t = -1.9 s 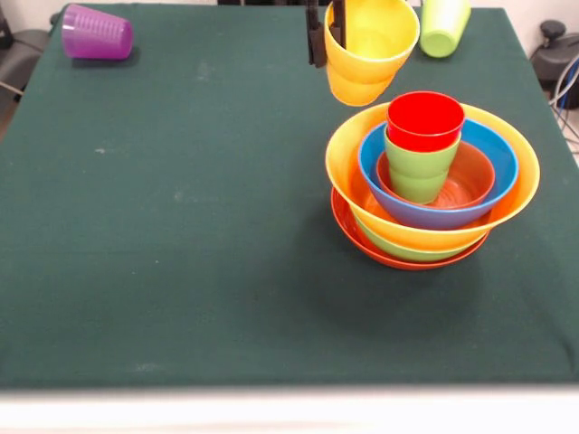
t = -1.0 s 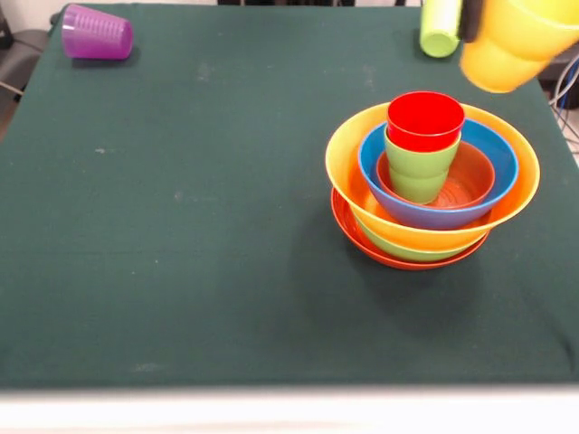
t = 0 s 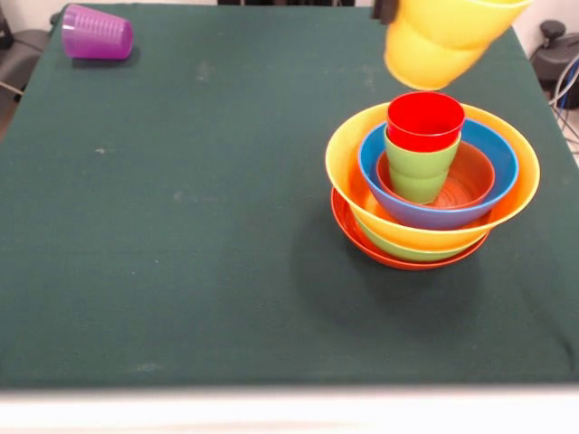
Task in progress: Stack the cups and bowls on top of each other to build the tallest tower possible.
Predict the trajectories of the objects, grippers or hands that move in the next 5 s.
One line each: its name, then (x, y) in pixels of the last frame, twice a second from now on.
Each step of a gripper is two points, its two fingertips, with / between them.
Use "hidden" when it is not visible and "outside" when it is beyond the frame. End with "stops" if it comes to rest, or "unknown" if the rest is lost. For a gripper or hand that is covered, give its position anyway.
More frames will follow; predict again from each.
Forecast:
yellow cup: (451, 20) (425, 22) (422, 30) (409, 42) (397, 50) (403, 52) (419, 54) (427, 55) (426, 58) (430, 73) (436, 87)
gripper: (407, 22)/(407, 22) (372, 23)/(372, 23) (379, 33)/(379, 33) (368, 51)/(368, 51) (347, 63)/(347, 63) (362, 66)/(362, 66) (384, 70)/(384, 70) (389, 71)/(389, 71) (387, 71)/(387, 71) (400, 86)/(400, 86) (400, 103)/(400, 103)

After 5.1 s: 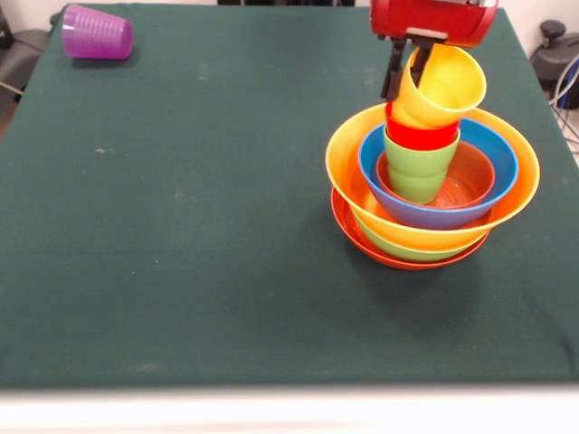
yellow cup: (437, 89) (425, 108) stops
gripper: (405, 101)/(405, 101) (416, 103)/(384, 97) (407, 105)/(367, 97) (399, 86)/(358, 78) (309, 38)/(263, 25) (120, 9)/outside (49, 3)/outside (74, 4)/outside (82, 9)/(57, 0) (73, 5)/outside (79, 3)/outside

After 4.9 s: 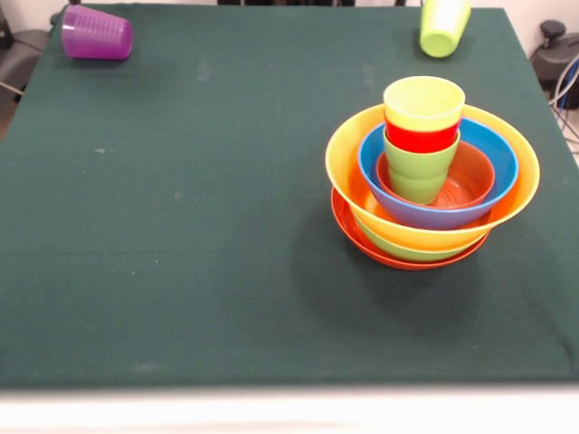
purple cup: (96, 33) (96, 33) (96, 33) (97, 34) (96, 36) (105, 39) (132, 43) (161, 45) (178, 45) (184, 50) (188, 52)
gripper: (74, 4)/outside (84, 5)/(61, 1) (77, 7)/(56, 3) (98, 17)/(78, 15) (97, 22)/(77, 21) (100, 33)/(80, 33) (142, 48)/(121, 51) (173, 56)/(153, 61) (199, 53)/(178, 60) (205, 56)/(193, 60) (205, 57)/(205, 57)

